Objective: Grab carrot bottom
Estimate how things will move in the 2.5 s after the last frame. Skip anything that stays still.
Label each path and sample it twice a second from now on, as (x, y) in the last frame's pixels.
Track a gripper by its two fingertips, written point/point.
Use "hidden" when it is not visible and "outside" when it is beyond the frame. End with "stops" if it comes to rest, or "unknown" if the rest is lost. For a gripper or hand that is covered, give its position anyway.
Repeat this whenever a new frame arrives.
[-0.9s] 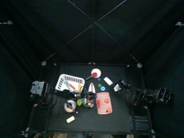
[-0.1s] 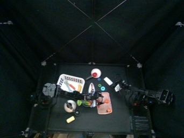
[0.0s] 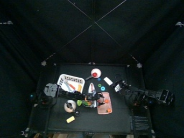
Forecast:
robot's left gripper: (105, 97)/(105, 104) (107, 98)/(107, 105) (108, 98)/(108, 104) stops

